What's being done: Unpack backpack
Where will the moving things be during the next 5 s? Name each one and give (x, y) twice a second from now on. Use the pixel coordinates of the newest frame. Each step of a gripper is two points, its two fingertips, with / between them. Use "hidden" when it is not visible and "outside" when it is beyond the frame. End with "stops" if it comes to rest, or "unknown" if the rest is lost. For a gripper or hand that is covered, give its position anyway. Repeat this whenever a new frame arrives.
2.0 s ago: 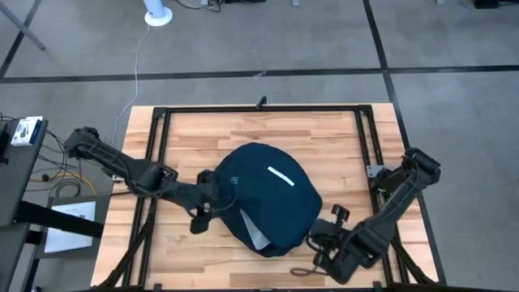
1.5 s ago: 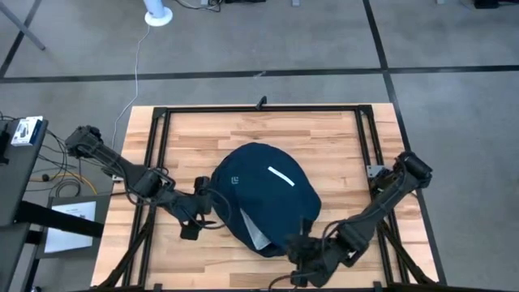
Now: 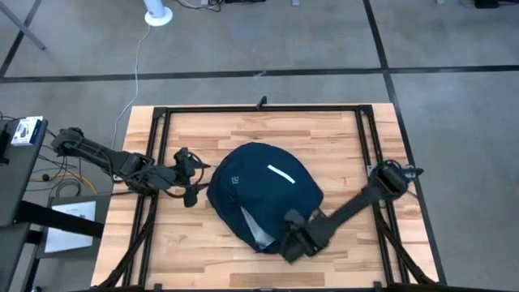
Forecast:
navy blue backpack: (265, 197) (261, 188) (256, 178) (254, 172) (255, 174) (259, 178) (258, 177) (255, 177) (255, 175) stops
left gripper: (211, 166)/(210, 184) (216, 175)/(215, 187) (220, 184)/(220, 190) (223, 189)/(223, 193) (223, 190)/(223, 194) (221, 191)/(221, 195) (220, 193)/(220, 196) (208, 183)/(208, 195) (206, 177)/(205, 194) stops
right gripper: (274, 240)/(275, 235) (281, 228)/(283, 221) (288, 216)/(291, 208) (284, 208)/(286, 199) (270, 210)/(272, 205) (271, 222)/(272, 219) (271, 224)/(272, 218) (240, 228)/(242, 211) (237, 216)/(240, 203) (235, 211)/(239, 199) (231, 204)/(234, 189)

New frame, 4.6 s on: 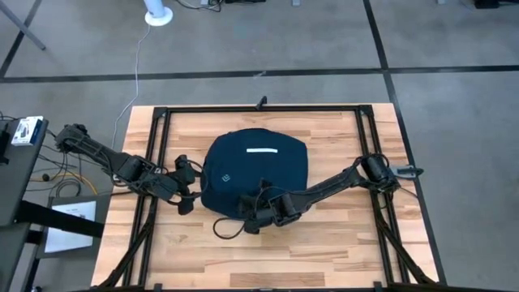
right gripper: (235, 210)/(238, 198) (231, 203)/(234, 188) (231, 199)/(234, 185) (232, 195)/(235, 181) (231, 196)/(234, 182) (230, 197)/(233, 184) (229, 198)/(232, 185) (227, 200)/(231, 186) (217, 191)/(222, 173) (220, 199)/(226, 181) (225, 209)/(230, 193)

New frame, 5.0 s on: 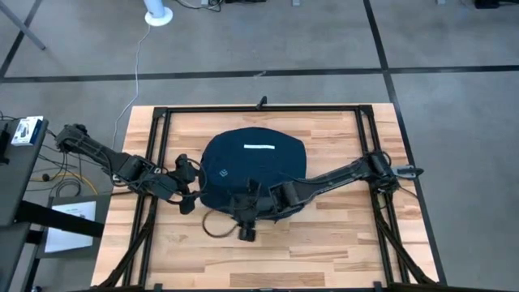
left gripper: (207, 175)/(205, 194) (207, 175)/(205, 194) (207, 175)/(205, 194) (207, 174)/(205, 194) (207, 174)/(205, 193) (207, 174)/(205, 193) (207, 174)/(205, 193) (207, 188)/(206, 206) (213, 185)/(217, 200) (214, 188)/(214, 196) (214, 190)/(214, 196)
right gripper: (225, 209)/(230, 193) (242, 209)/(246, 197) (256, 211)/(259, 202) (258, 217)/(260, 210) (259, 223)/(261, 219) (261, 225)/(262, 222) (262, 222)/(263, 219) (261, 220)/(263, 217) (262, 221)/(263, 218) (262, 219)/(264, 216) (251, 218)/(254, 212)

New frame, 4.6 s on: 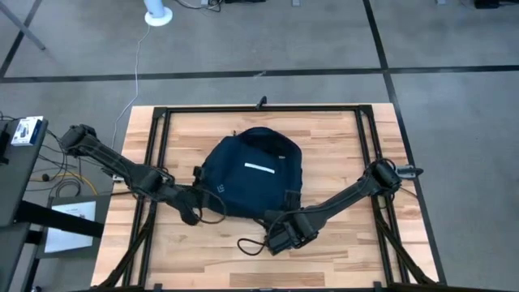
left gripper: (213, 189)/(213, 195) (215, 191)/(215, 196) (216, 192)/(216, 196) (217, 193)/(217, 196) (217, 193)/(217, 196) (212, 190)/(212, 193) (207, 187)/(207, 191) (208, 188)/(208, 191) (206, 192)/(205, 200) (240, 208)/(236, 219) (257, 211)/(255, 217)
right gripper: (262, 219)/(264, 216) (249, 217)/(251, 210) (235, 216)/(239, 205) (226, 211)/(231, 200) (225, 200)/(227, 195) (241, 209)/(243, 205) (257, 218)/(259, 215) (270, 225)/(272, 221) (267, 221)/(268, 218) (264, 218)/(265, 215) (263, 219)/(264, 216)

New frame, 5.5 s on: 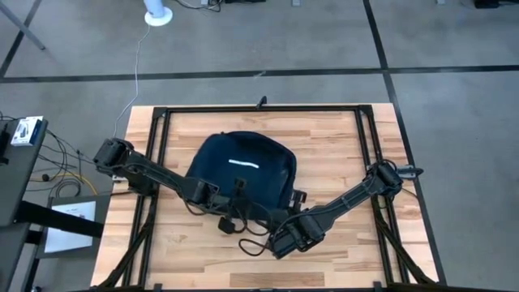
navy blue backpack: (242, 176) (236, 176) (232, 176) (231, 176) (232, 182) (232, 181) (232, 181) (231, 181) (230, 187) (228, 191) (225, 194)
left gripper: (249, 208)/(247, 212) (226, 205)/(224, 209) (207, 201)/(206, 205) (208, 197)/(208, 202) (221, 208)/(219, 219) (235, 216)/(241, 231) (241, 216)/(251, 229) (242, 218)/(246, 223) (226, 221)/(229, 224) (206, 219)/(208, 223) (190, 216)/(193, 220)
right gripper: (266, 218)/(268, 215) (261, 211)/(263, 208) (255, 207)/(257, 204) (248, 213)/(250, 207) (246, 218)/(246, 202) (246, 214)/(247, 195) (246, 216)/(249, 196) (249, 218)/(252, 200) (249, 218)/(253, 201) (254, 219)/(256, 203) (258, 221)/(257, 206)

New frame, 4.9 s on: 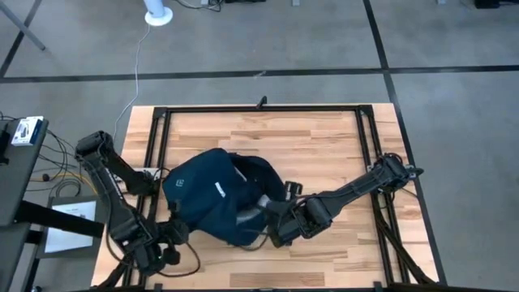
left gripper: (190, 217)/(192, 221) (193, 213)/(196, 216) (197, 208)/(199, 212) (198, 207)/(200, 210) (197, 208)/(199, 211) (195, 209)/(198, 213) (194, 211)/(196, 214) (195, 213)/(197, 216) (194, 212)/(197, 215) (197, 211)/(200, 214) (203, 209)/(205, 213)
right gripper: (259, 221)/(259, 205) (250, 225)/(252, 208) (246, 230)/(249, 218) (244, 230)/(248, 222) (244, 229)/(248, 220) (244, 229)/(248, 219) (244, 230)/(247, 218) (237, 227)/(238, 213) (237, 230)/(238, 220) (244, 231)/(245, 226) (252, 229)/(255, 224)

